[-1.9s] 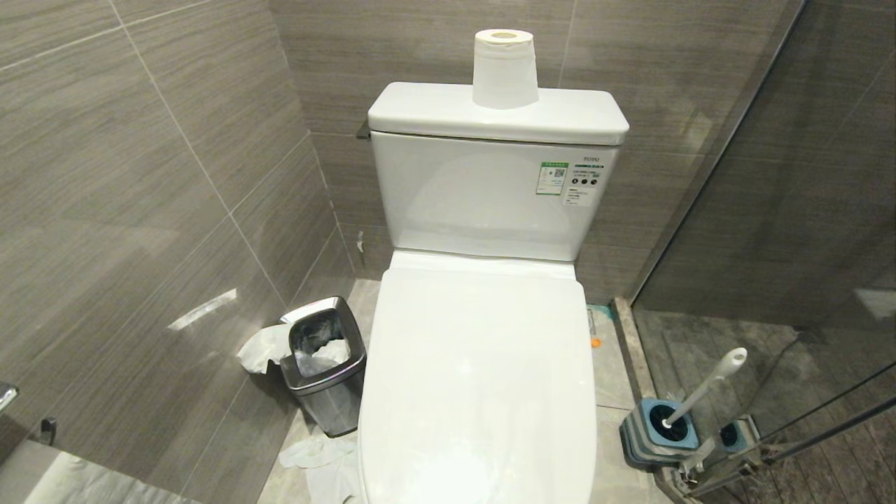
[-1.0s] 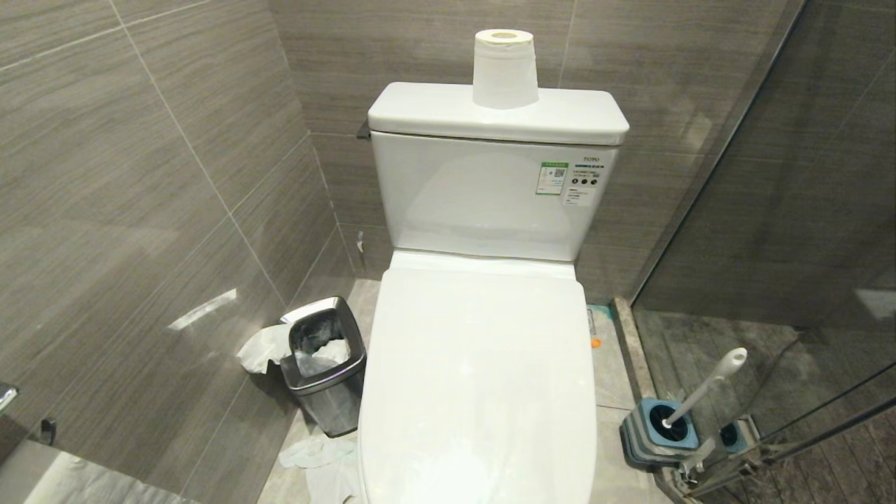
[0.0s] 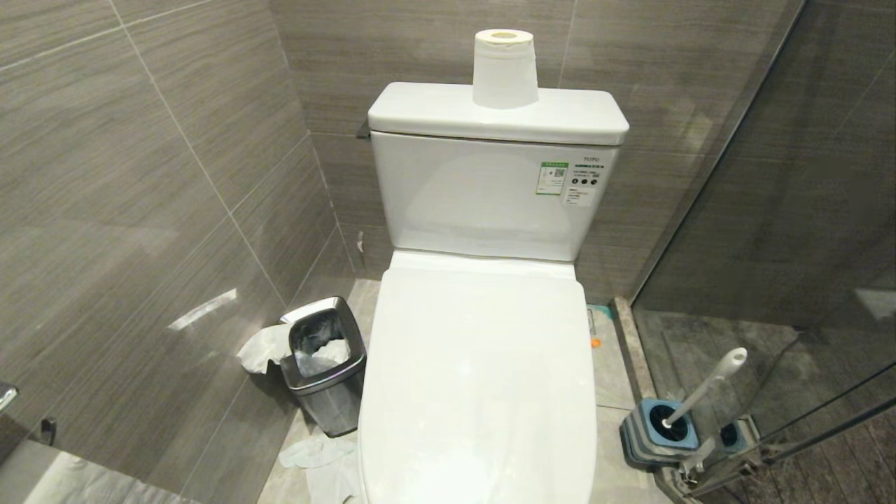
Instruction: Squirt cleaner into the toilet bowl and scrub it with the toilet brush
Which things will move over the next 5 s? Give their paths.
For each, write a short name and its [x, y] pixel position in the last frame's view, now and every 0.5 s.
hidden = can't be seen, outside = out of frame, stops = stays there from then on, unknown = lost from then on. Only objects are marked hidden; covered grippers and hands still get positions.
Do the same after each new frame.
robot's left gripper: outside outside outside outside outside outside outside outside outside outside [122, 327]

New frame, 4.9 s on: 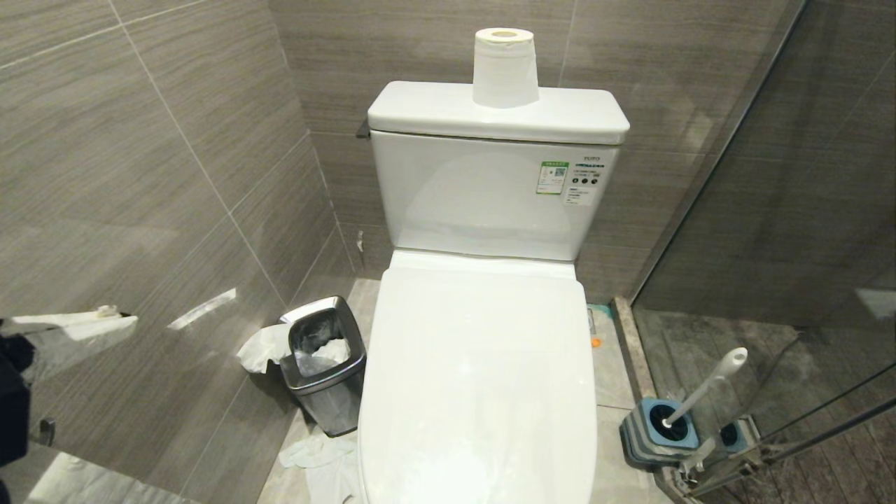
robot's left gripper: [93, 323] [176, 309] [217, 319] [239, 352] [284, 359] [291, 373] [305, 375] [313, 405] [311, 431] [316, 446] [321, 453]

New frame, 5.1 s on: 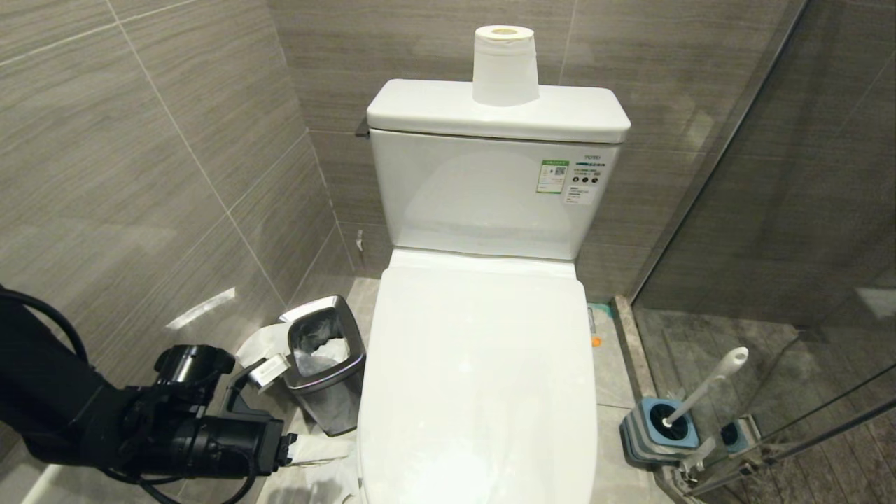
robot's left gripper: [321, 451] [319, 458] [329, 463] [341, 463] [348, 461] [356, 468] [357, 469] [365, 488] [367, 481] [348, 454] [333, 443]

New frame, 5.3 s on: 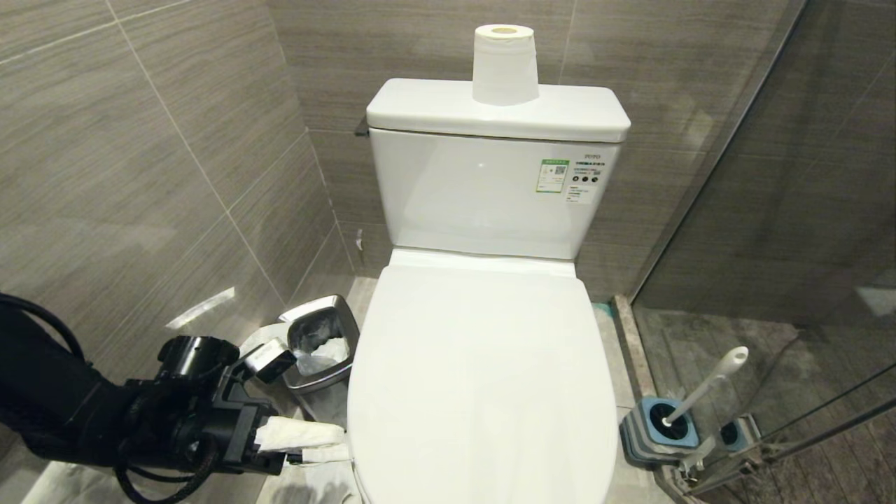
white toilet lid: [482, 392] [484, 391] [486, 391] [486, 388] [488, 379] [490, 361] [492, 341] [493, 321] [493, 304] [496, 273] [499, 236]
white toilet seat ring: hidden [483, 402] [484, 402] [485, 399] [487, 391] [490, 376] [492, 356] [493, 336] [493, 320] [496, 290] [499, 250]
robot's left gripper: [328, 442] [327, 441] [332, 443] [326, 420] [323, 403] [324, 364] [319, 338] [331, 338] [341, 327] [340, 285] [343, 215]

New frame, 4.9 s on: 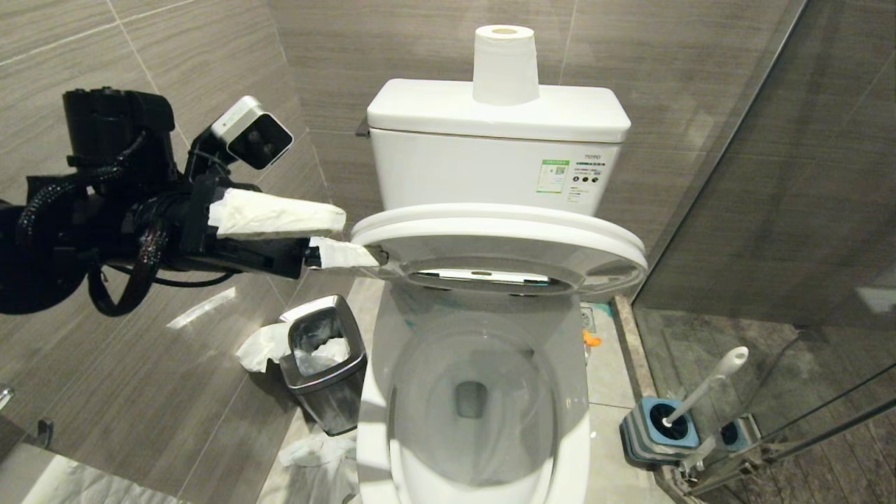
white toilet lid: [498, 246] [501, 208] [500, 172] [499, 153] [497, 141] stops
white toilet seat ring: [498, 260] [501, 221] [500, 182] [499, 161] [497, 146] stops
robot's left gripper: [339, 234] [373, 178] [409, 115] [409, 85] [435, 98] [464, 123] [451, 128] [450, 130] [447, 109] [419, 50] outside

